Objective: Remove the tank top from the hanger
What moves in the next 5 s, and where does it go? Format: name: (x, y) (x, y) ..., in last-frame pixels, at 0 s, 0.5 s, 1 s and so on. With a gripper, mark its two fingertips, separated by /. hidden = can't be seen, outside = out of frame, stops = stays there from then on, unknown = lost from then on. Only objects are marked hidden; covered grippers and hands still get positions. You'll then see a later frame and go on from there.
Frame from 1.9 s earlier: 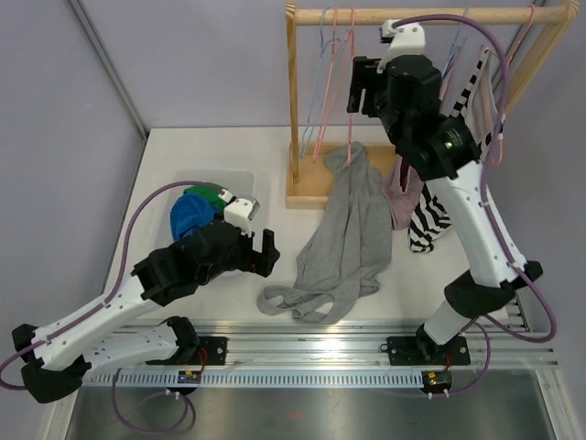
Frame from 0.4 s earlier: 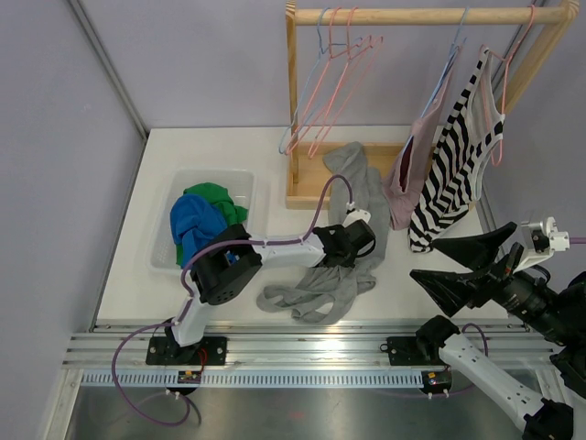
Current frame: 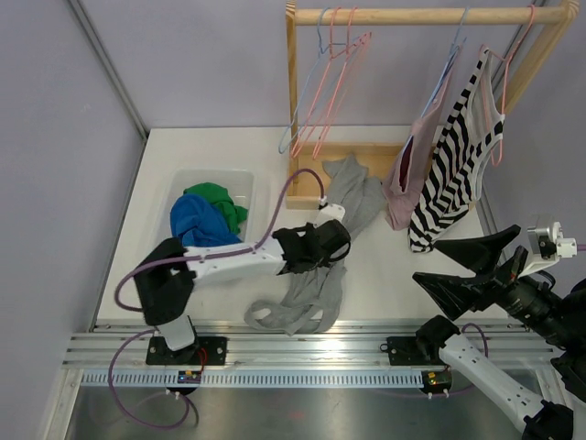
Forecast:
gray tank top: (326, 249) (286, 228) (210, 214) (181, 210) (195, 221) (203, 219) stops
robot's left gripper: (321, 250)/(321, 250) (269, 198)/(269, 198) (179, 145)/(179, 145) (136, 143)/(136, 143) (178, 162)/(178, 162) (194, 194)/(221, 187) (173, 190)/(207, 183) (185, 208)/(218, 205) (192, 210)/(224, 209) (196, 210)/(227, 211) (212, 210)/(243, 214)
robot's right gripper: (415, 270)/(434, 240) (414, 266)/(433, 237) (411, 263)/(430, 234) (410, 260)/(429, 231) (404, 254)/(423, 226) (413, 202)/(446, 196) (419, 132)/(464, 140) (432, 83)/(466, 92) (435, 95)/(439, 96) (434, 90)/(434, 90) (430, 101)/(430, 101)

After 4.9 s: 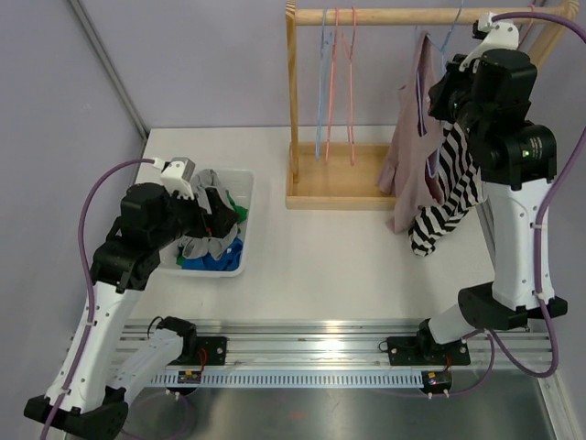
mauve pink tank top: (414, 147) (396, 196) (379, 241) (370, 256) (362, 261) (351, 266) (350, 274) (342, 275) stops
light blue hanger: (434, 92) (404, 179) (374, 253) (375, 258) (371, 255) (360, 248) (384, 201) (454, 158) (421, 139) (396, 85) (361, 84)
robot's left gripper: (208, 211)/(238, 214) (245, 200)/(275, 211) (286, 207)/(316, 224) (312, 224)/(316, 226) (293, 219)/(293, 219) (247, 209)/(247, 209) (306, 262)/(306, 262) (279, 242)/(282, 243) (250, 232)/(282, 244) (247, 234)/(280, 246) (246, 236)/(279, 248)
robot's right gripper: (434, 90)/(434, 90) (407, 184)/(407, 184) (378, 262)/(378, 262) (373, 267)/(373, 267) (372, 267)/(372, 267) (373, 279)/(373, 279) (386, 219)/(386, 219) (443, 185)/(443, 185) (416, 154)/(416, 154) (391, 84)/(391, 84) (351, 96)/(351, 96)

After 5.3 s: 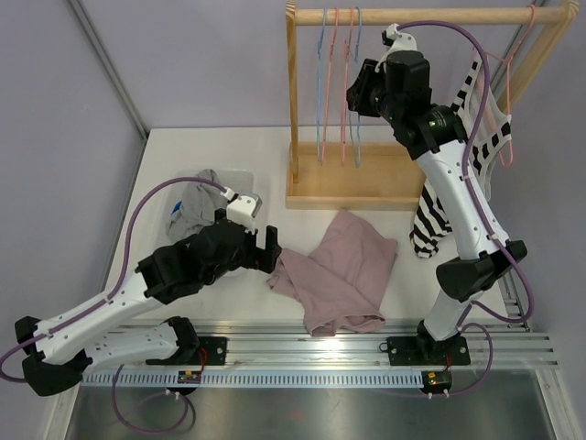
mauve pink tank top: (339, 276) (339, 276) (340, 276) (344, 276) (320, 272) (250, 224) (223, 211) (220, 212) (221, 207) stops
robot's left gripper: (247, 236)/(280, 248) (277, 243)/(309, 256) (319, 258)/(347, 273) (344, 284)/(346, 285) (315, 258)/(315, 259) (230, 189)/(230, 189) (192, 172)/(193, 172) (223, 200)/(226, 199) (193, 172)/(225, 161) (190, 211)/(223, 206) (194, 222)/(226, 224)
robot's right gripper: (348, 94)/(357, 96) (380, 103)/(419, 105) (401, 205)/(435, 196) (409, 234)/(441, 219) (408, 237)/(439, 221) (407, 235)/(438, 218) (393, 224)/(423, 207) (389, 217)/(420, 205) (439, 171)/(484, 178) (466, 121)/(516, 128) (480, 95)/(525, 99)

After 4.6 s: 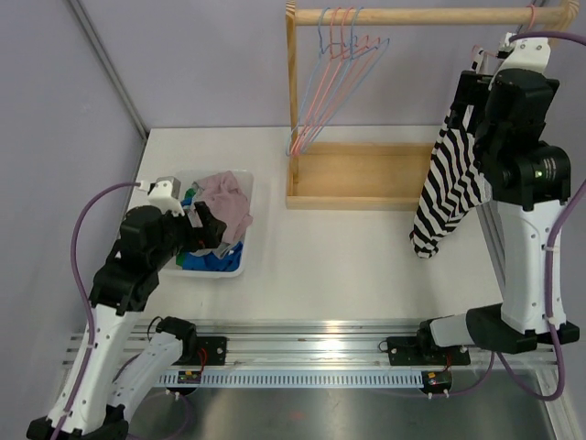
black and white striped tank top: (461, 160) (454, 162) (445, 159) (435, 152) (416, 181) (397, 210) (380, 232) (366, 240) (352, 248) (329, 256) (337, 267)
pink hanger: (502, 90) (490, 88) (475, 84) (458, 80) (429, 139) (400, 201) (377, 241) (366, 244) (356, 249) (347, 256) (362, 220)
robot's left gripper: (193, 225)/(225, 223) (197, 224)/(228, 226) (202, 223)/(232, 227) (205, 223)/(235, 227) (206, 224)/(236, 228) (235, 215)/(264, 228) (258, 216)/(290, 230) (275, 225)/(292, 232) (273, 222)/(273, 222) (238, 212)/(238, 212) (283, 240)/(283, 240)
robot's right gripper: (469, 107)/(518, 113) (478, 94)/(518, 96) (475, 92)/(479, 92) (465, 90)/(465, 90) (469, 90)/(469, 90) (432, 189)/(432, 189) (379, 259)/(379, 259) (368, 253)/(368, 253) (368, 260)/(368, 260) (367, 275)/(367, 275) (376, 242)/(376, 242)

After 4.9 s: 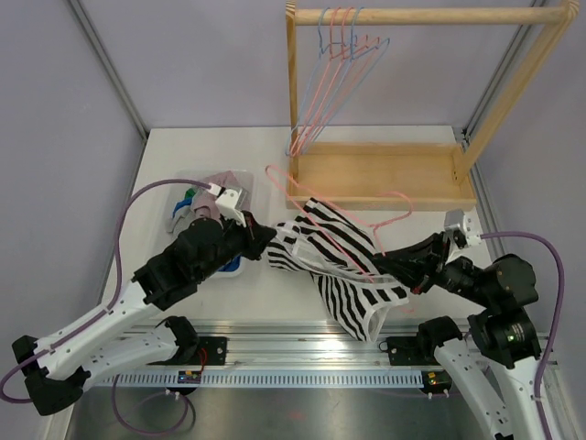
black and white striped tank top: (336, 266) (342, 271) (335, 271) (335, 271) (335, 271) (335, 271) (335, 271) (338, 271) (334, 272) (292, 247) (228, 204)
pink hanger: (350, 231) (453, 143) (434, 130) (400, 94) (374, 76) (360, 86) stops
robot's left gripper: (275, 230)/(275, 230) (298, 259)/(298, 259) (270, 239)/(287, 250) (244, 240)/(274, 257) (240, 240)/(270, 256) (243, 241)/(273, 256) (273, 247)/(305, 258) (313, 272)/(341, 287) (334, 284)/(335, 284) (286, 235)/(287, 235) (194, 184)/(195, 183)
robot's right gripper: (374, 255)/(374, 255) (437, 184)/(437, 184) (429, 151)/(429, 151) (398, 101)/(398, 101) (371, 85)/(371, 85) (354, 96)/(363, 96) (397, 111)/(441, 113) (393, 194)/(429, 183) (392, 215)/(425, 199) (396, 219)/(428, 202) (396, 218)/(429, 200)

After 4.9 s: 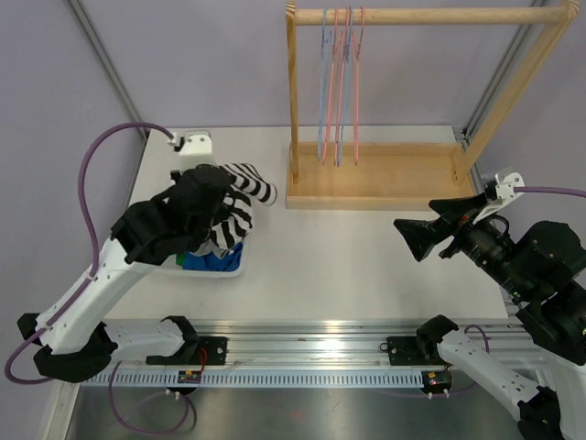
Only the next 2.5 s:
black and white striped tank top: (231, 203) (205, 207) (194, 210) stops
robot's left gripper: (207, 186)/(207, 186) (183, 181)/(184, 181) (192, 199)/(202, 196) (147, 179)/(182, 165) (131, 224)/(172, 219) (139, 245)/(179, 241)
robot's right gripper: (396, 219)/(429, 201) (386, 213)/(417, 194) (375, 218)/(404, 199) (391, 206)/(426, 199) (420, 213)/(461, 214) (425, 231)/(465, 232)

